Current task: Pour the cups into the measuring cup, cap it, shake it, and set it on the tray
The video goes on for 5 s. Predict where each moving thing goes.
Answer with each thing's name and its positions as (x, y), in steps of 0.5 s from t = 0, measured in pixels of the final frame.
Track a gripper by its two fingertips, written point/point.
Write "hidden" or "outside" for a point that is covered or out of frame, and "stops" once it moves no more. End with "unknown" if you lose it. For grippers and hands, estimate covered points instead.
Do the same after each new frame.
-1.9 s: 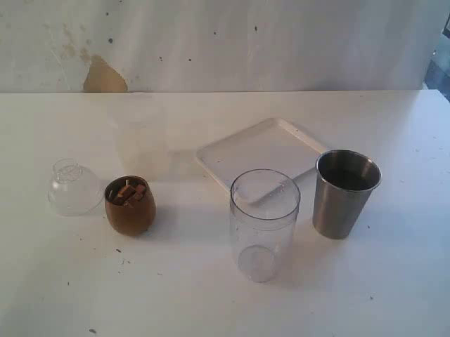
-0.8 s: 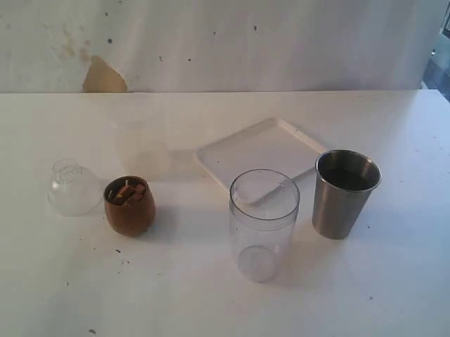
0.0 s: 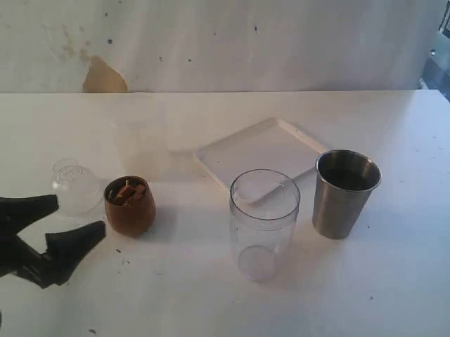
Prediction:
brown wooden cup: (130, 206) (130, 206) (130, 206) (132, 201) (140, 178) (198, 107) (242, 123) (254, 122) (259, 129) (262, 137) (260, 134)
small brown blocks: (129, 194) (129, 194) (129, 194) (130, 190) (136, 169) (193, 97) (244, 125) (257, 130) (267, 146) (277, 205) (255, 258)
robot's left gripper: (60, 201)/(105, 227) (103, 192)/(141, 219) (129, 188)/(161, 218) (135, 191)/(162, 218) (152, 172)/(173, 196) (207, 97)/(233, 133) (244, 98)/(255, 151) (259, 98)/(264, 154) (264, 90)/(260, 146) (271, 101)/(258, 155) (276, 103)/(254, 152)

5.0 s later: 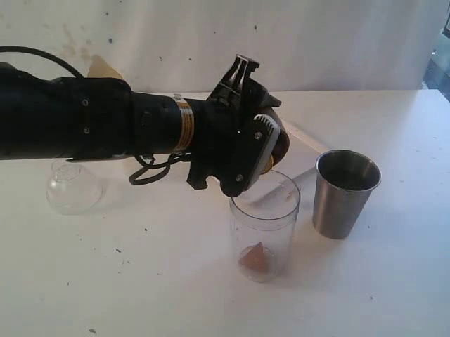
brown wooden cup: (260, 134) (257, 133) (257, 138) (257, 143) (266, 128) (263, 135) (266, 138) (269, 110) (256, 81) (240, 65) (8, 34)
gold coin: (266, 164) (295, 204) stops
small brown blocks: (255, 258) (255, 258) (256, 256) (258, 254) (258, 253) (258, 253) (262, 251) stops
robot's left gripper: (276, 103)/(254, 152) (279, 105)/(251, 150) (290, 116)/(257, 158) (286, 120)/(249, 155) (292, 101)/(255, 140) (288, 117)/(251, 156) (293, 114)/(247, 145) (291, 96)/(258, 143) (277, 72)/(273, 135) (129, 9)/(179, 32) (3, 51)/(46, 55)

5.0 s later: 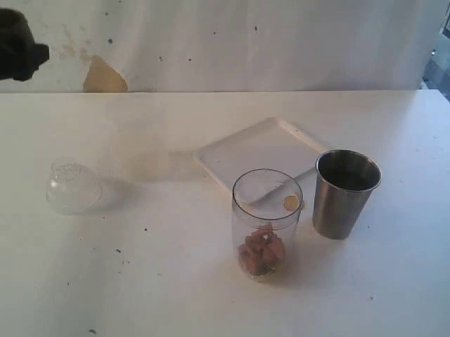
brown wooden cup: (8, 34) (61, 135) (63, 133) (67, 134) stops
clear measuring cup: (266, 223) (266, 223) (266, 223) (266, 223) (266, 223) (266, 223) (266, 223) (266, 223) (260, 223) (229, 216) (208, 210)
small brown blocks: (262, 251) (262, 251) (262, 251) (262, 251) (262, 251) (262, 251) (262, 251) (262, 251) (260, 251) (228, 242) (208, 236)
robot's left gripper: (3, 51)/(46, 55) (3, 74)/(57, 76) (5, 56)/(43, 54) outside (230, 2)/(260, 13) (270, 13)/(306, 20) (133, 65)/(168, 86) (210, 163)/(244, 184) (230, 191)/(246, 202) (196, 183)/(198, 185) (190, 169)/(205, 183)

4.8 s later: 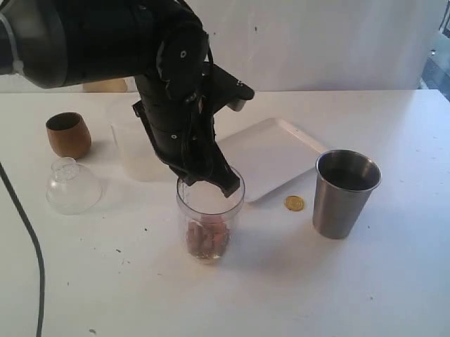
robot's left gripper: (193, 177)/(195, 178) (186, 159)/(215, 183) (177, 84)/(182, 87) (36, 38)/(36, 38) (2, 199)/(2, 200) outside outside stops
robot's right gripper: outside outside outside outside outside outside outside outside outside outside (334, 76)/(334, 76)

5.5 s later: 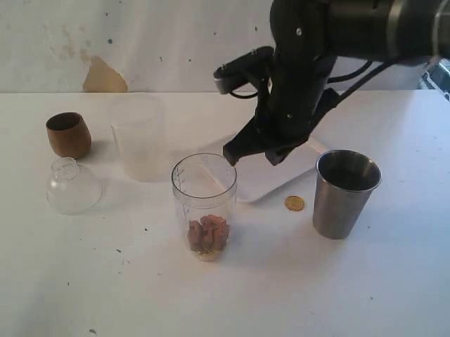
clear measuring cup: (205, 206) (198, 210) (178, 224) (186, 222) stops
steel cup: (345, 193) (345, 193) (345, 193) (345, 193) (345, 193) (345, 194) (347, 194) (361, 192) (370, 190) (380, 189) (384, 189)
small brown blocks: (208, 234) (204, 239) (191, 251) stops
robot's right gripper: (271, 160)/(271, 160) (274, 177)/(274, 177) (256, 151)/(256, 151) (295, 132)/(295, 132) (363, 132)/(402, 126) (362, 174)/(394, 170) (373, 176)/(376, 176) (389, 174)/(391, 174) (415, 173)/(418, 173) (389, 169)/(428, 170) (396, 99)/(415, 100)

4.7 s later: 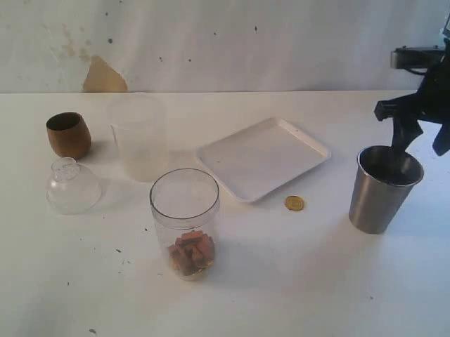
steel cup: (384, 189) (384, 189) (384, 189) (384, 189) (384, 189) (402, 199) (406, 201) hidden hidden hidden (406, 201)
gold coin: (295, 204) (295, 204) (295, 204) (295, 204) (298, 205) (311, 235) (314, 242) (350, 277) (378, 303) (381, 303) hidden
robot's right gripper: (395, 150)/(435, 149) (337, 107)/(338, 107) (282, 186)/(282, 186) (290, 197)/(290, 197) (295, 200)/(295, 200) (316, 234)/(316, 234) (301, 223)/(301, 223) (327, 273)/(327, 273) (383, 311)/(383, 311) (389, 289)/(389, 289) (384, 310)/(384, 310)

